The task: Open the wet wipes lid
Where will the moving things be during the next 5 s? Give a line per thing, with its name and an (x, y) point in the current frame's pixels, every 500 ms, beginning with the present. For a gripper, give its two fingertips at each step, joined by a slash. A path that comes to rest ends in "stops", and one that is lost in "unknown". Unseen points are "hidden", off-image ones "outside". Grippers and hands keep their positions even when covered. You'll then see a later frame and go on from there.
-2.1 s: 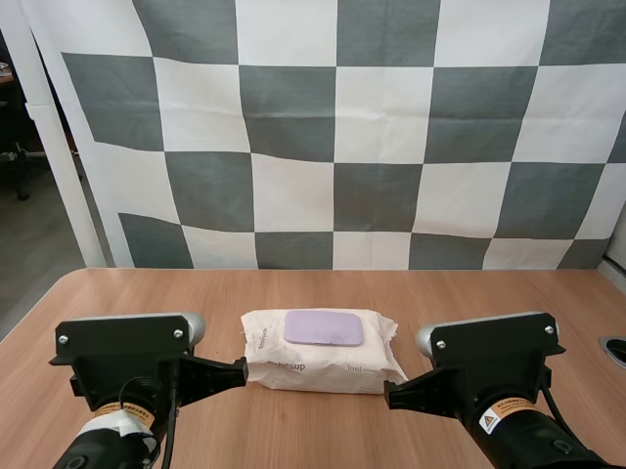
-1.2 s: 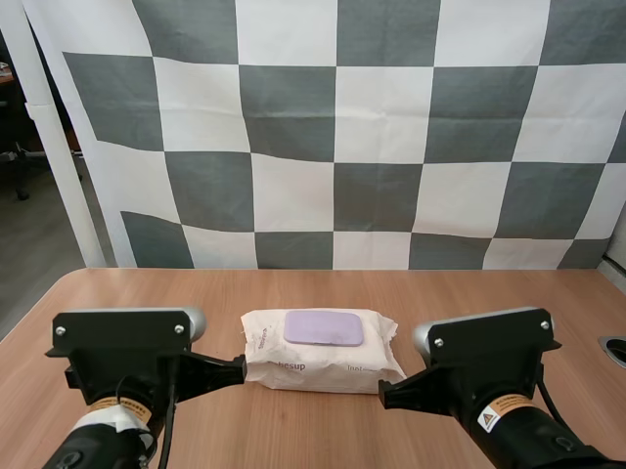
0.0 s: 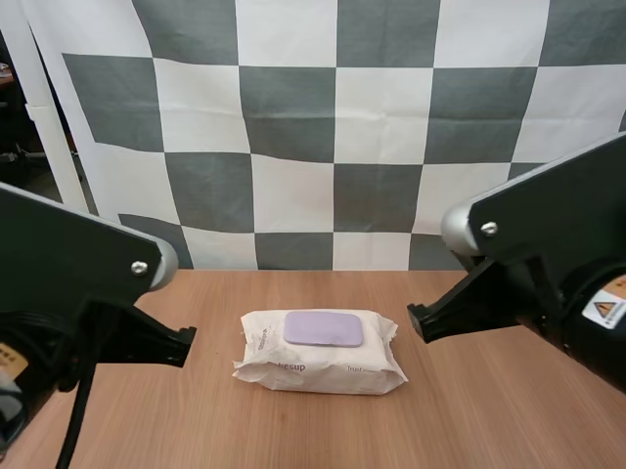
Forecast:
white wet wipes pack: (321, 351) (321, 351) (321, 351) (322, 351) (327, 349) (337, 347) (342, 350) stops
purple plastic lid: (324, 327) (324, 327) (324, 327) (324, 327) (329, 324) (340, 319) (343, 323) stops
robot's left gripper: (114, 260)/(114, 260) (161, 284)/(215, 315) (204, 336)/(243, 372) (243, 349)/(274, 383) (281, 354)/(309, 384) (305, 360)/(307, 363) (311, 368)/(313, 371) stops
robot's right gripper: (460, 237)/(460, 237) (420, 321)/(472, 284) (416, 325)/(466, 286) (415, 335)/(462, 295) (415, 354)/(461, 315) (387, 360)/(429, 316) (376, 338)/(398, 286) (375, 340)/(383, 290) (356, 342)/(361, 294) (358, 347)/(362, 299) (361, 348)/(363, 315)

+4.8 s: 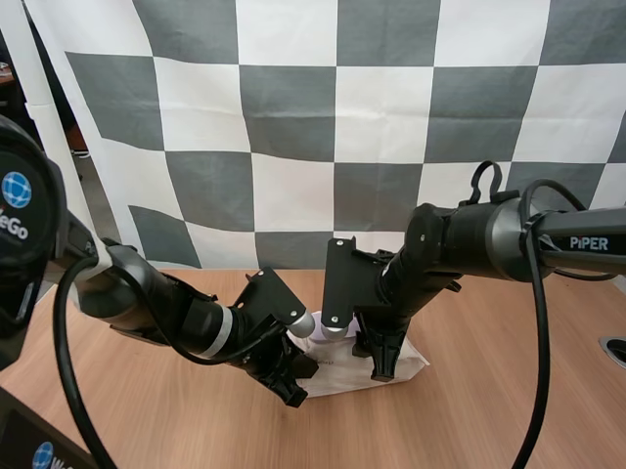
white wet wipes pack: (343, 351) (343, 351) (343, 351) (341, 347) (339, 345) (343, 350) (350, 357) (356, 363) stops
purple plastic lid: (343, 323) (343, 322) (342, 321) (338, 314) (334, 299) (337, 297) (344, 304) (350, 309) stops
robot's left gripper: (311, 369)/(313, 372) (311, 370)/(313, 372) (311, 371)/(312, 373) (311, 370)/(313, 372) (313, 373)/(315, 375) (315, 376)/(316, 378) (313, 375)/(314, 376) (312, 375)/(313, 377) (308, 355)/(326, 396) (299, 291)/(313, 345) (303, 205)/(308, 213)
robot's right gripper: (361, 353)/(363, 313) (358, 340)/(359, 323) (354, 339)/(355, 326) (352, 326)/(352, 324) (348, 291)/(349, 290) (345, 295)/(345, 294) (339, 310)/(339, 310) (345, 265)/(345, 265) (405, 256)/(405, 256) (420, 227)/(420, 227) (431, 189)/(431, 189)

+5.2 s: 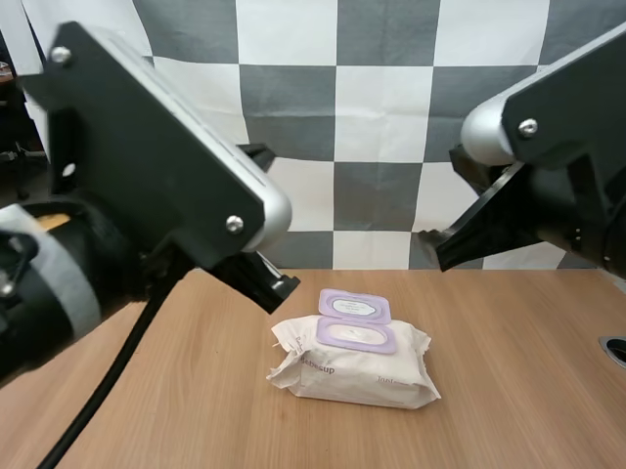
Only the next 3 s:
robot's left gripper: (268, 167)/(268, 168) (188, 201)/(188, 201) (162, 268)/(162, 268) (201, 307)/(201, 307) (198, 339)/(198, 339) (170, 334)/(170, 334) (169, 334)/(170, 334)
robot's right gripper: (458, 159)/(458, 159) (464, 180)/(464, 180) (431, 288)/(431, 288) (430, 308)/(430, 308) (438, 351)/(438, 351) stops

